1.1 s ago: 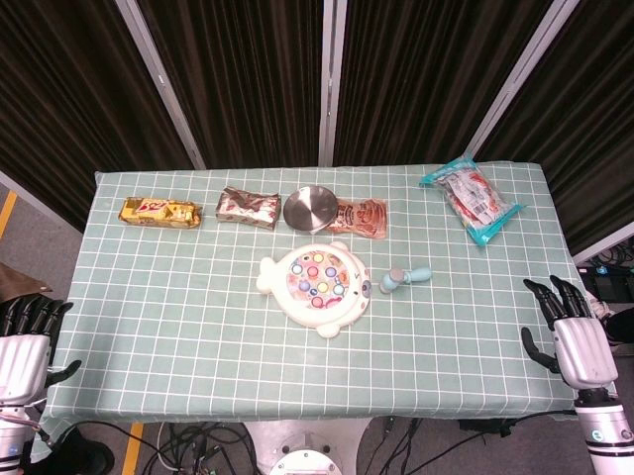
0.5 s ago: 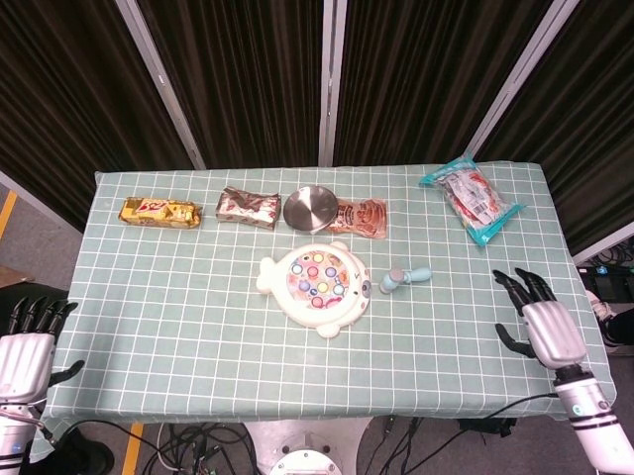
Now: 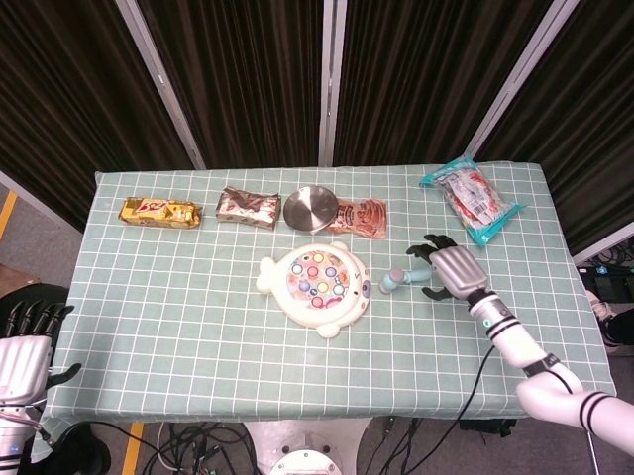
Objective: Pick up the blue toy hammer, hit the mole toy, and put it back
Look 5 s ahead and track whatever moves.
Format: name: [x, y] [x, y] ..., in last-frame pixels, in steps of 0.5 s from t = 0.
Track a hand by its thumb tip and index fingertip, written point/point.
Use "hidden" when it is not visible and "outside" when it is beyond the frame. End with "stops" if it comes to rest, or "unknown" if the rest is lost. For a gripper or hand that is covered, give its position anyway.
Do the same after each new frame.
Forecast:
blue toy hammer: [404, 279] [404, 279] [404, 279] [403, 277] [406, 278] [404, 275] [373, 278] [353, 281] [339, 277] [329, 275] [320, 275]
left robot hand: [80, 365]/[72, 308] [78, 366]/[70, 309] [77, 367]/[68, 310] [75, 367]/[66, 310] [75, 368]/[66, 311] [73, 368]/[63, 311] [73, 369]/[63, 312] [72, 371]/[61, 314] stops
right robot hand: [423, 289]/[407, 252] [404, 287]/[395, 266] [401, 283]/[395, 266] [401, 282]/[397, 265] [404, 283]/[400, 266] [401, 281]/[399, 264] [373, 283]/[365, 266] [354, 286]/[343, 268] [339, 282]/[329, 264] [329, 280]/[319, 262] [321, 279]/[309, 262]

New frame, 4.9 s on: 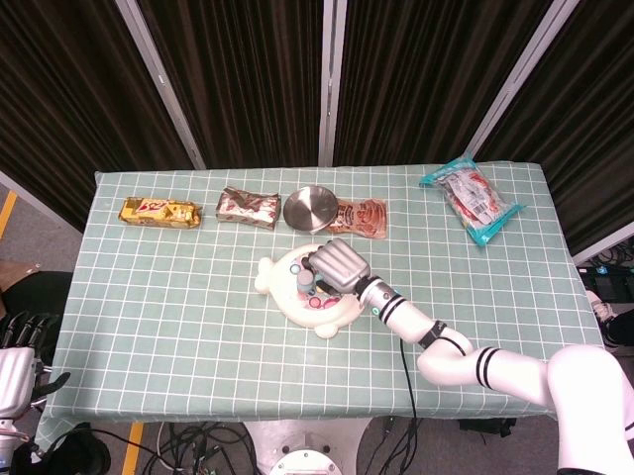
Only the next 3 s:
blue toy hammer: [317, 279] [333, 259] [331, 259] [340, 263] [377, 261] [404, 271] [404, 274]
right robot hand: [318, 283]/[305, 266] [332, 264]/[322, 247] [330, 265]/[319, 247] [340, 269]/[330, 251] [376, 267]/[370, 249] [402, 278]/[396, 259] [402, 280]/[392, 262]

